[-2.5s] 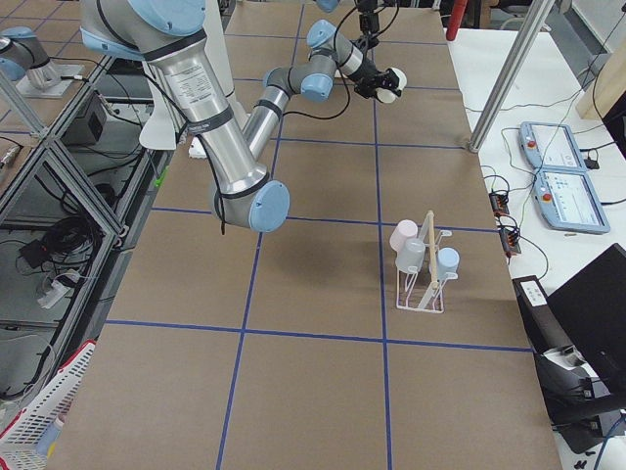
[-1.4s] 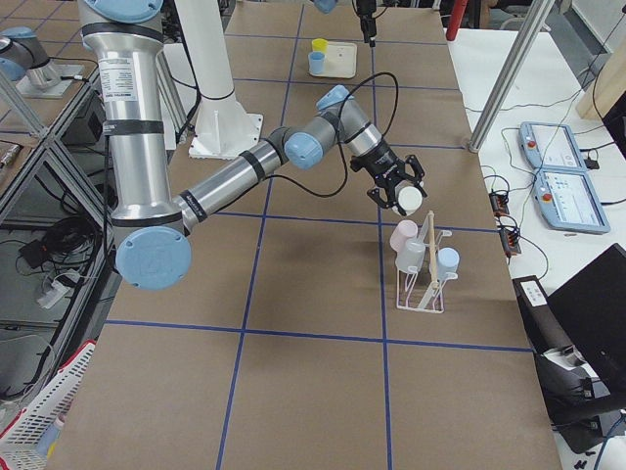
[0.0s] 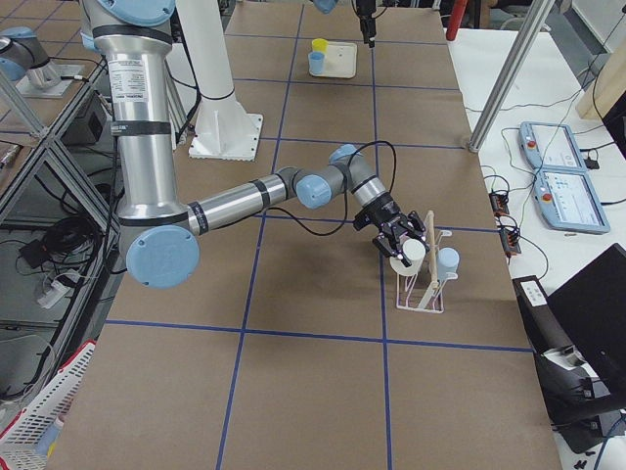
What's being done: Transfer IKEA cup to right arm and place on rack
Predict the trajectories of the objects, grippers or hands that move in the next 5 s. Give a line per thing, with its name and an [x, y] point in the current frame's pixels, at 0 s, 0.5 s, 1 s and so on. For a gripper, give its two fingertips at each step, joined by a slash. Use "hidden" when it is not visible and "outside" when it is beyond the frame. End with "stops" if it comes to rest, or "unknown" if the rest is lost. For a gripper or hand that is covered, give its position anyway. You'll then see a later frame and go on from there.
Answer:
white cup: [408, 257] [409, 259] [411, 261] [412, 264] [414, 270] [412, 273] [410, 276] stops
robot's left gripper: [368, 44]/[373, 48] [368, 44]/[373, 47] [368, 44]/[373, 47] [368, 44]/[373, 47] [368, 44]/[373, 47] [368, 44]/[373, 47] [369, 43]/[373, 47] [368, 41]/[373, 45] [366, 33]/[368, 38] [352, 21]/[351, 30] [338, 17]/[336, 27]
robot's right gripper: [410, 266]/[426, 253] [414, 265]/[429, 253] [415, 269]/[430, 256] [414, 271]/[429, 259] [417, 278]/[431, 266] [421, 275]/[435, 262] [417, 273]/[436, 254] [418, 248]/[438, 228] [401, 228]/[427, 210] [383, 192]/[408, 190] [368, 153]/[388, 164]

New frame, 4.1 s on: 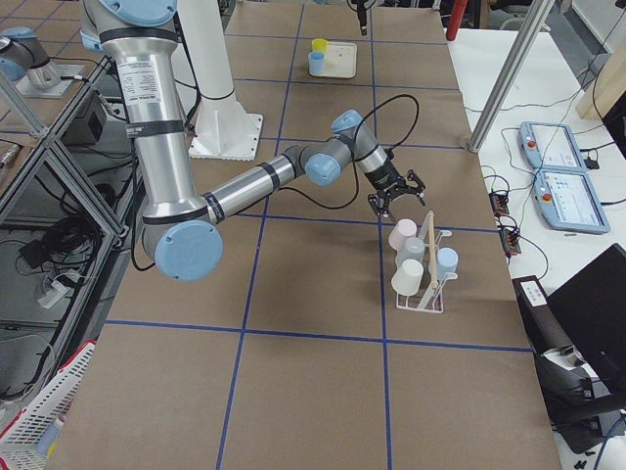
yellow cup: [320, 49] [320, 49] [320, 49] [320, 49] [320, 49] [320, 49] [320, 49] [327, 45] [347, 36] [364, 28] [364, 35]
robot's left gripper: [364, 29]/[365, 35] [348, 19]/[347, 28] [334, 19]/[332, 29] [325, 30]/[323, 39] [324, 34]/[322, 41] [322, 39]/[321, 42] [321, 40]/[321, 41] [323, 37]/[323, 37] [342, 22]/[342, 22] [364, 17]/[364, 17] [374, 17]/[374, 17]
robot's right gripper: [395, 219]/[422, 205] [378, 178]/[402, 181] [364, 148]/[383, 160] [360, 144]/[377, 157] [359, 144]/[377, 157] [359, 144]/[377, 157] [358, 144]/[376, 157] [357, 138]/[375, 150] [361, 120]/[380, 132] [370, 102]/[389, 112] [367, 89]/[386, 96]

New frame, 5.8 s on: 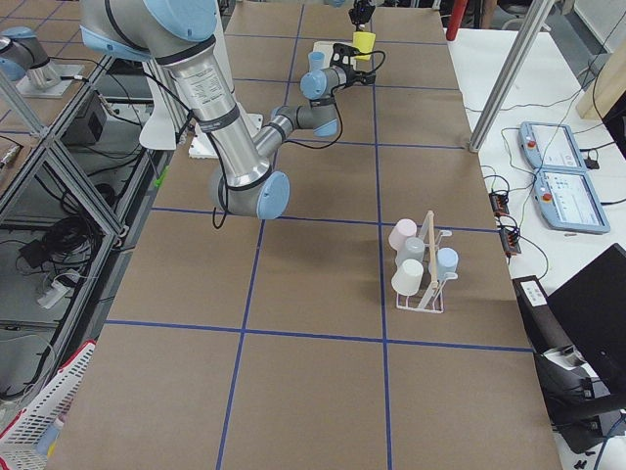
yellow cup: [364, 45] [361, 51] [360, 53] [360, 52] [363, 56] [368, 61] [376, 69] [399, 89] [417, 107] [435, 129] [448, 156]
robot's left gripper: [360, 38]/[360, 38] [358, 44]/[358, 44] [357, 47]/[357, 47] [357, 48]/[357, 48] [357, 48]/[358, 48] [354, 45]/[363, 42] [359, 46]/[368, 43] [359, 49]/[367, 48] stops
robot's right gripper: [353, 68]/[373, 74] [351, 67]/[372, 69] [351, 64]/[371, 65] [353, 62]/[370, 63] [355, 62]/[370, 62] [357, 65]/[371, 66] [371, 78]/[385, 77] [392, 102]/[408, 95] [415, 123]/[432, 109] [437, 139]/[449, 123] [454, 161]/[465, 147]

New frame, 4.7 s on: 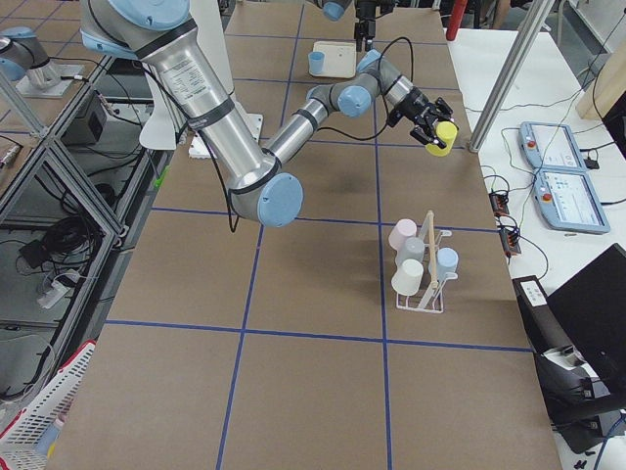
yellow cup: [441, 138] [452, 167] [460, 191] [462, 207] [462, 222] [460, 223] [457, 225] [454, 229] [450, 235] [446, 241] [444, 244]
robot's right gripper: [444, 147]/[455, 132] [459, 171]/[470, 157] [467, 206]/[478, 191] [470, 224]/[480, 209] [467, 230]/[477, 216] [463, 233]/[473, 219] [461, 236]/[471, 222] [460, 238]/[470, 224] [457, 243]/[467, 228] [454, 239]/[468, 219] [457, 228]/[471, 208]

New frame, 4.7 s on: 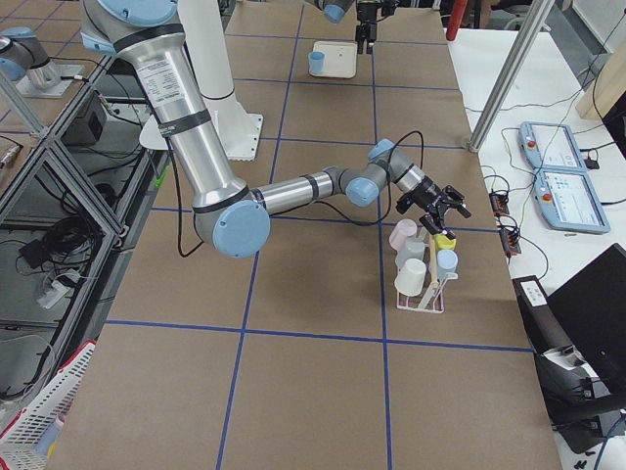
light blue cup: [316, 63] [316, 63] [316, 63] [316, 63] [316, 63] [316, 63] [317, 61] [318, 60] [319, 58] [333, 48] [351, 40]
robot's left gripper: [362, 54]/[370, 54] [362, 53]/[370, 53] [366, 47]/[371, 48] [361, 38]/[362, 41] [346, 28]/[345, 35] [330, 37]/[327, 45] [322, 45]/[320, 54] [320, 53]/[319, 55] [320, 52]/[320, 52] [333, 36]/[333, 36] [351, 33]/[351, 33]
robot's right gripper: [454, 238]/[468, 218] [459, 218]/[473, 196] [445, 204]/[467, 182] [421, 177]/[447, 170] [398, 148]/[418, 156] [375, 138]/[393, 149] [371, 137]/[389, 149] [370, 137]/[388, 149] [368, 136]/[386, 148] [369, 127]/[387, 138] [376, 110]/[395, 119]

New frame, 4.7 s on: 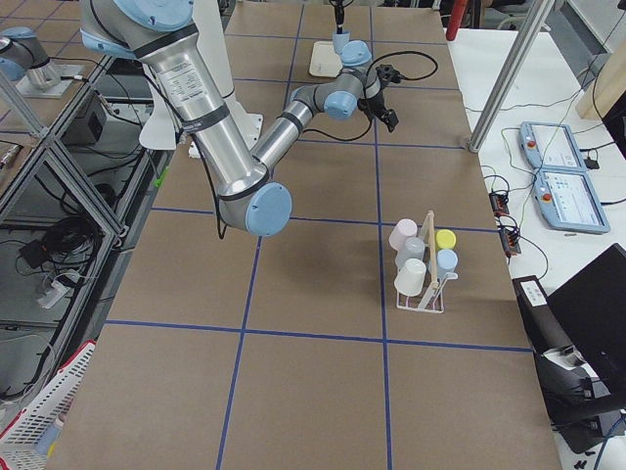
light blue cup: [340, 42] [358, 39] [375, 37] [377, 43] [371, 48] [366, 53] [363, 56] [364, 56] [364, 57] [369, 62] [378, 69]
robot's left gripper: [340, 34]/[340, 34] [358, 32]/[359, 32] [370, 31]/[370, 31] [371, 39]/[371, 39] [365, 46]/[365, 45] [361, 50]/[361, 50] [357, 53]/[358, 53] [358, 53]/[358, 53] [358, 53]/[359, 53] [354, 50]/[368, 44] [357, 45]/[369, 40]
robot's right gripper: [372, 121]/[390, 131] [376, 103]/[396, 112] [367, 83]/[388, 90] [353, 73]/[374, 77] [351, 70]/[373, 71] [353, 68]/[374, 68] [355, 67]/[375, 66] [360, 68]/[376, 68] [362, 70]/[377, 70] [363, 76]/[377, 75] [375, 84]/[389, 84]

